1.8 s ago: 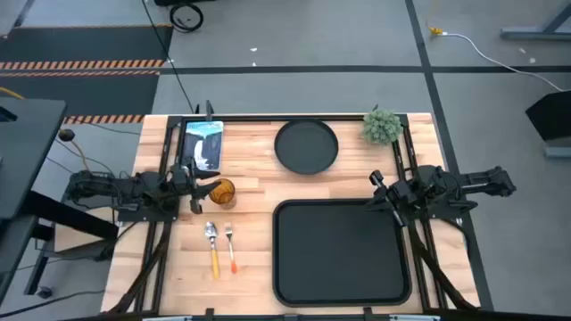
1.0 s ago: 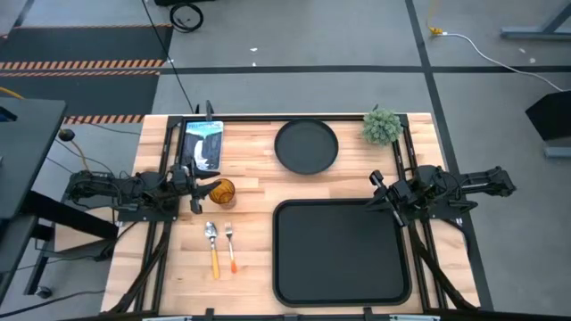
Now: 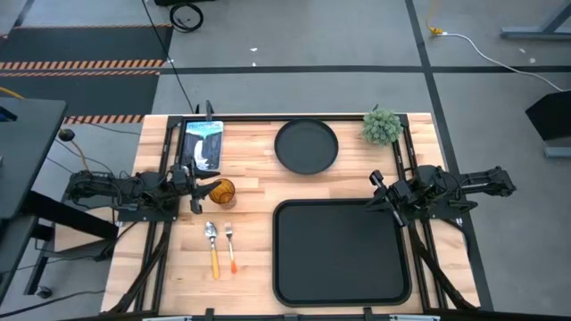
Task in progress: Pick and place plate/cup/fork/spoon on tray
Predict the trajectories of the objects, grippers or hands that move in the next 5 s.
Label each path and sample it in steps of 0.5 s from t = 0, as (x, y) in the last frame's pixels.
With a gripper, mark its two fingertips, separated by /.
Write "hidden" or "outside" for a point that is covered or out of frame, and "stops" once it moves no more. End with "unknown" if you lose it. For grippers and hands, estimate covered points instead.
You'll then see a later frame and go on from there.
amber glass cup: (222, 193) (222, 193) (222, 193) (222, 193) (222, 193) (222, 193) (222, 193) (222, 193) (222, 193) (232, 191) (255, 186)
left gripper: (220, 182)/(220, 173) (220, 182)/(220, 173) (220, 180)/(220, 172) (218, 172)/(216, 166) (218, 167)/(215, 161) (220, 172)/(217, 165) (223, 178)/(219, 170) (220, 185)/(219, 178) (218, 190)/(220, 183) (228, 189)/(229, 183) (250, 185)/(252, 179)

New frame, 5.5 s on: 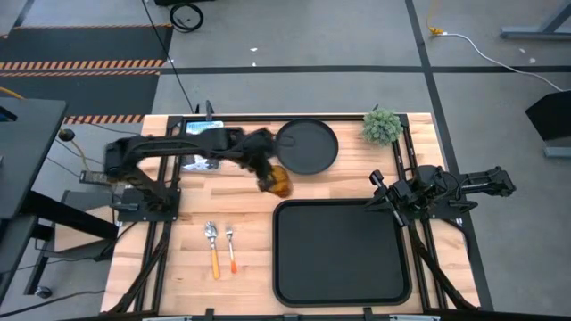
amber glass cup: (278, 182) (313, 207) (325, 217) (327, 219) (329, 220) (334, 220) (349, 220) (353, 218) (360, 215) (368, 213) (374, 213)
left gripper: (272, 181)/(275, 175) (309, 206)/(311, 200) (320, 218)/(324, 210) (317, 216)/(322, 206) (313, 214)/(318, 204) (321, 220)/(324, 213) (333, 218)/(335, 212) (342, 220)/(343, 215) (352, 217)/(353, 212) (360, 216)/(360, 211) (368, 215)/(368, 210)

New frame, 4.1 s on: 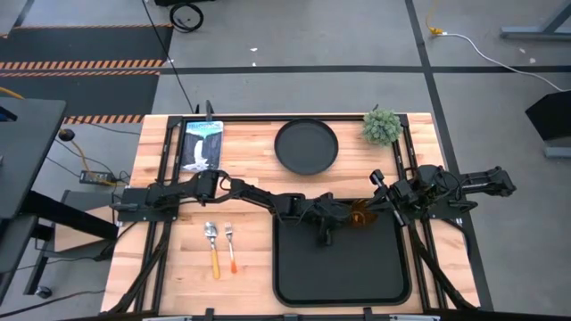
amber glass cup: (362, 214) (369, 213) (376, 213) (380, 212) stops
left gripper: (354, 217)/(354, 211) (362, 216)/(362, 211) (369, 215)/(369, 210) (375, 211)/(374, 206) (376, 210)/(375, 204) (373, 211)/(373, 206) (356, 212)/(356, 205) (332, 211)/(335, 202) (304, 199)/(311, 189) (292, 182)/(301, 171) (286, 171)/(295, 160)

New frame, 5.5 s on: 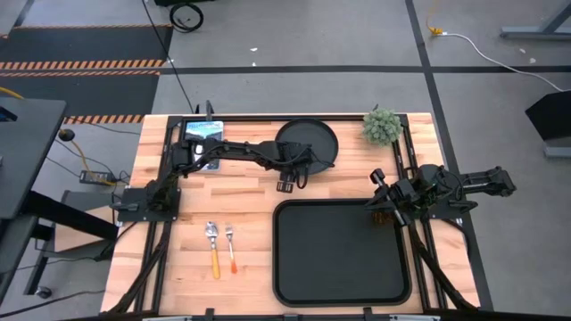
round black plate: (306, 146) (299, 144) (309, 163) (320, 216) (339, 255) (351, 263) (362, 268) (370, 272) (388, 274) (379, 266) (366, 261)
left gripper: (288, 170)/(295, 161) (286, 166)/(290, 161) (291, 179)/(294, 175) (298, 223)/(302, 220) (313, 250)/(317, 247) (325, 253)/(328, 249) (335, 255)/(338, 249) (341, 257)/(343, 251) (354, 257)/(356, 251) (352, 255)/(353, 249) (344, 254)/(346, 248)

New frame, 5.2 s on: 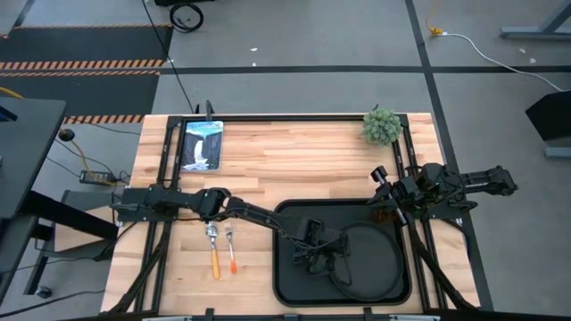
left gripper: (343, 254)/(344, 249) (343, 253)/(347, 245) (337, 257)/(344, 242) (314, 260)/(315, 240) (258, 255)/(260, 236) (244, 253)/(251, 240) (231, 251)/(242, 244) (221, 250)/(236, 247) (221, 249)/(231, 248) (223, 248)/(228, 249) (235, 240)/(240, 241)

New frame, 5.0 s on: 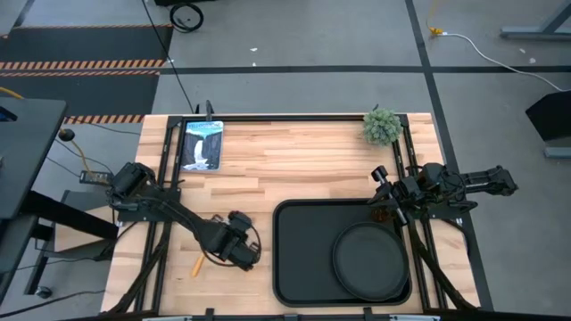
fork with orange handle: hidden hidden (290, 230) (303, 236) (311, 244) (317, 255) (318, 259) (313, 262) (312, 261) (311, 258) (311, 256)
left gripper: (235, 240)/(240, 241) (257, 238)/(263, 239) (280, 236)/(285, 238) (299, 239)/(305, 240) (309, 242)/(314, 243) (314, 251)/(319, 252) (315, 255)/(321, 256) (310, 259)/(318, 259) (307, 258)/(320, 259) (303, 256)/(318, 257) (296, 253)/(311, 255)

